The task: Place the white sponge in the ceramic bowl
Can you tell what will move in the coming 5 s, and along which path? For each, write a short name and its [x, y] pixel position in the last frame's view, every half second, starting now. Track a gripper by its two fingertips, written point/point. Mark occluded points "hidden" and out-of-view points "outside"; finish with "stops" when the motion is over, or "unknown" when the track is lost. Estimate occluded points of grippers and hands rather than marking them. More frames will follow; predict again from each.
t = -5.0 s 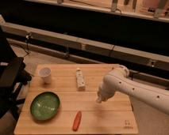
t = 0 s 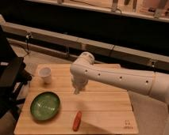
white sponge: [77, 91] [74, 91] [72, 91] [70, 91] [67, 91] [65, 92] [63, 92] [60, 92] [58, 92] [56, 92] [53, 92]
robot's right gripper: [78, 89]/[77, 89] [75, 89]/[73, 88] [71, 89]/[70, 88] [67, 88]/[66, 88] [64, 88]/[63, 88] [59, 89]/[58, 89] [55, 91]/[54, 91] [54, 91]/[52, 91] stops

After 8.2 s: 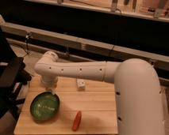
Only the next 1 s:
white sponge: [53, 91] [52, 91] [44, 108]
robot's right gripper: [56, 89]/[46, 94] [59, 88]/[40, 96] [56, 89]/[42, 95]

